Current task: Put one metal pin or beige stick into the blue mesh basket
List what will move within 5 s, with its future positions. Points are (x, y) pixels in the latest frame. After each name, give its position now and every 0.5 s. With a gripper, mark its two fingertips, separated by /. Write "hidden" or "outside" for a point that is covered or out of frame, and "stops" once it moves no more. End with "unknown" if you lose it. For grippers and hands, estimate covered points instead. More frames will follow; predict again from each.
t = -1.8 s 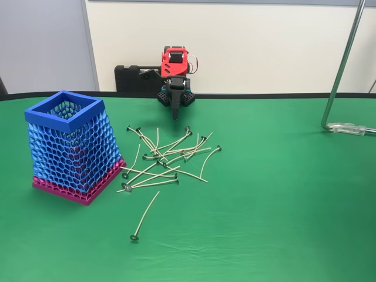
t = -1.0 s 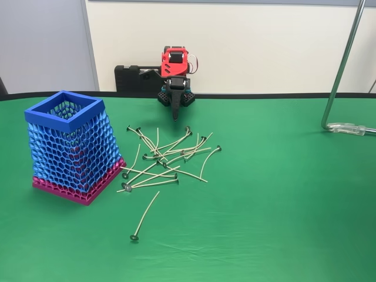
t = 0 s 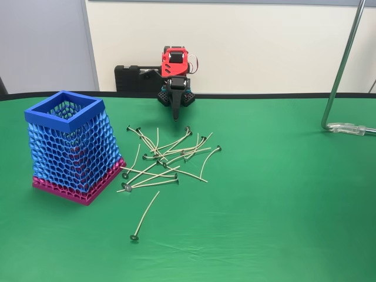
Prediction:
gripper: (176, 121)/(176, 121) (175, 119)/(175, 119) (181, 106)/(181, 106) (184, 105)/(184, 105) (196, 119)/(196, 119) (217, 125)/(217, 125) (219, 131)/(219, 131) (221, 133)/(220, 133) (220, 137)/(215, 140) (221, 140)/(216, 143) (221, 142)/(215, 145)

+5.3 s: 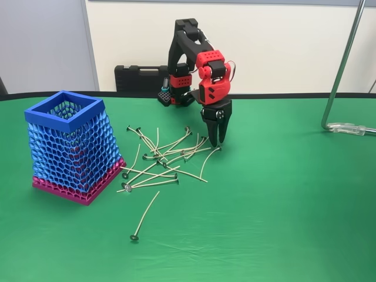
beige wick with metal base: (207, 160) (207, 160) (207, 160) (209, 160) (214, 158) (208, 141) (187, 114) (148, 64) (110, 23) (67, 28) (59, 56)
gripper: (221, 144)/(215, 147) (221, 146)/(215, 150) (222, 147)/(216, 151) (221, 147)/(219, 149) (221, 147)/(221, 147) (221, 140)/(221, 140) (195, 114)/(195, 114) (156, 78)/(156, 77) (115, 38)/(115, 38) (70, 42)/(70, 42) (59, 70)/(58, 69)

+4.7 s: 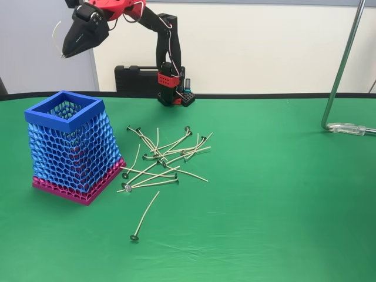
beige wick with metal base: (55, 40) (62, 67) (53, 85) (44, 103) (36, 121) (36, 121) (36, 121) (36, 122) hidden hidden hidden
gripper: (63, 54)/(63, 54) (62, 79)/(62, 79) (56, 77)/(51, 67) (50, 65)/(41, 42) (51, 55)/(51, 55) (79, 49)/(79, 49) (135, 60)/(135, 60) (165, 72)/(165, 72) (176, 95)/(176, 95) (178, 113)/(178, 113) (178, 121)/(178, 121)

